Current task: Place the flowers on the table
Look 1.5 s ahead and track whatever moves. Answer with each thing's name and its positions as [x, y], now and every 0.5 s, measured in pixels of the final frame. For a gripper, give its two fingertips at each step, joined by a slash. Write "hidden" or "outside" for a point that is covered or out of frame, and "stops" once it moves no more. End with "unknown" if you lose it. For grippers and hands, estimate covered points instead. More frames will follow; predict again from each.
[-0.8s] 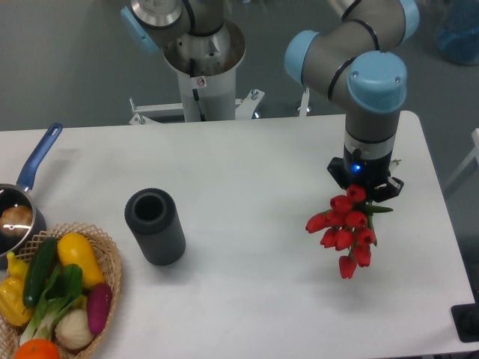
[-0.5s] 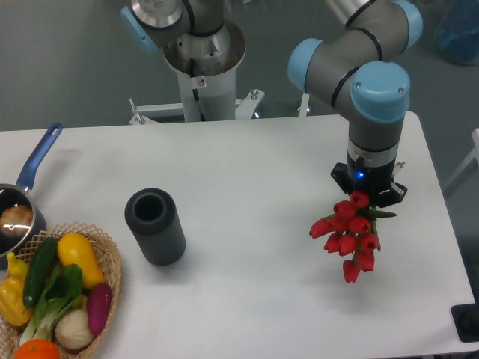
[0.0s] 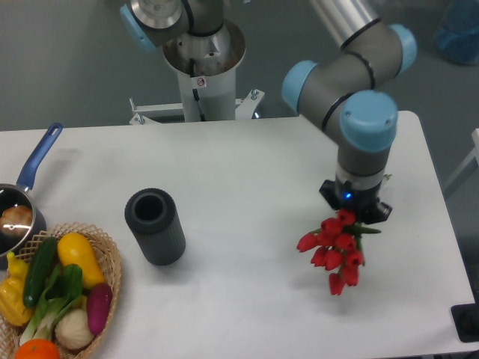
red tulip bouquet: [342, 242] [317, 254] [288, 241] [265, 230]
black robot gripper: [349, 217]/[361, 222] [324, 228]/[336, 233] [321, 228]/[352, 242] [319, 227]/[364, 248]

